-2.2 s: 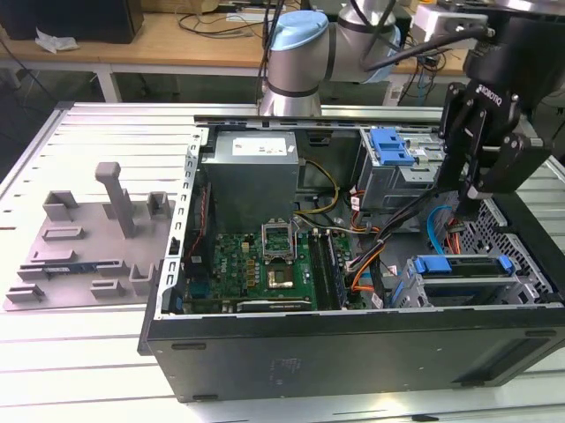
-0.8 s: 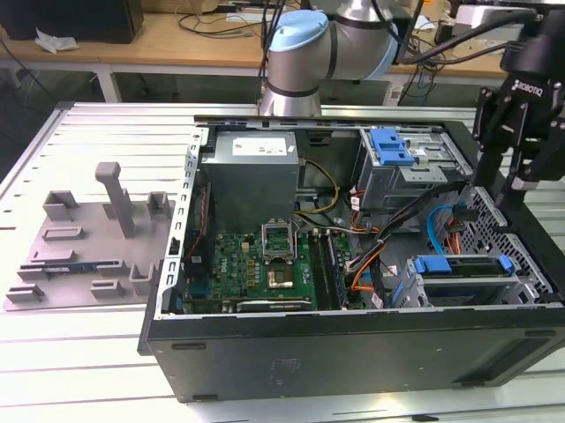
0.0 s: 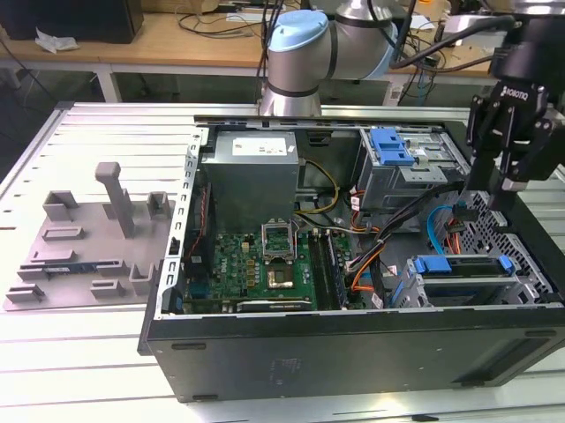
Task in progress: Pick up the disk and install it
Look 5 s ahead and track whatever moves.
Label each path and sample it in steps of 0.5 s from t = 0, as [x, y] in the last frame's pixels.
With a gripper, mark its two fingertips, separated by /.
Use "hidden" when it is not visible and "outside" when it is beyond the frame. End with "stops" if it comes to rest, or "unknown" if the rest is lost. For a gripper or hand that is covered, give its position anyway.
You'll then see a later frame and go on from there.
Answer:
gripper: [478, 189]/[500, 207] [473, 190]/[492, 208] [467, 185]/[486, 201] [467, 190]/[483, 203] [469, 195]/[480, 204] [470, 198]/[480, 206] [468, 202]/[477, 210] [466, 203]/[476, 211] [466, 204]/[475, 212] stops

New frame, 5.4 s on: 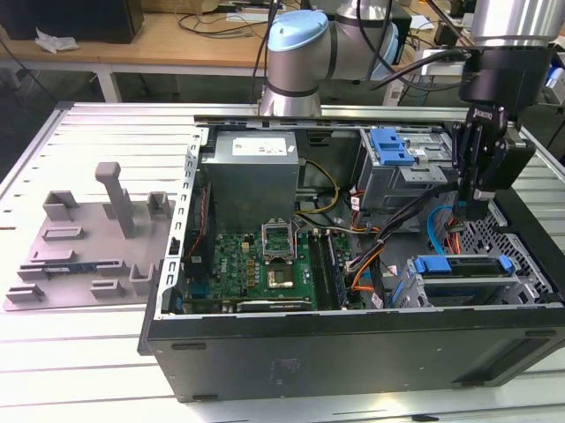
black SATA power connector: [466, 214] [466, 214] [466, 214] [466, 214] [466, 214] [468, 219] [469, 224] [471, 227] [472, 228] stops
gripper: [466, 209]/[475, 217] [468, 212]/[472, 216] [468, 213]/[471, 216] [468, 213]/[471, 216] [468, 214]/[471, 216] [470, 216]/[473, 218] [473, 221]/[475, 223] [475, 225]/[477, 228] [476, 225]/[478, 229] [478, 226]/[481, 229] [481, 226]/[483, 229]

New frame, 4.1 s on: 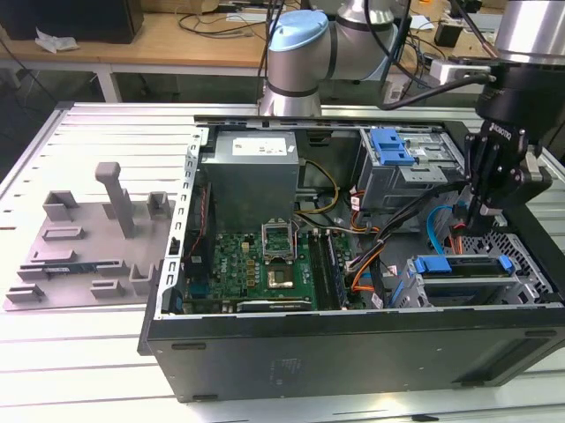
black SATA power connector: [472, 228] [475, 228] [476, 228] [477, 228] [479, 229] [481, 232] [484, 235] [486, 239] [487, 241] stops
gripper: [476, 226]/[479, 229] [479, 225]/[482, 229] [481, 226]/[484, 229] [482, 226]/[485, 230] [481, 225]/[484, 228] [481, 224]/[484, 228] [484, 225]/[487, 229] [490, 234]/[493, 238] [492, 237]/[495, 241] stops

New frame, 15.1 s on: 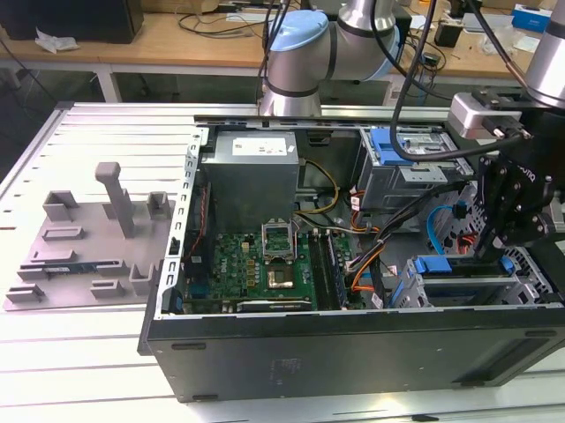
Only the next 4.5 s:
gripper: [487, 251]/[489, 256] [486, 253]/[488, 257] [484, 254]/[486, 259] [485, 246]/[493, 259] [491, 235]/[500, 248] [492, 233]/[501, 247] [492, 233]/[501, 246] [492, 233]/[501, 246] [491, 231]/[499, 244] [490, 212]/[499, 222]

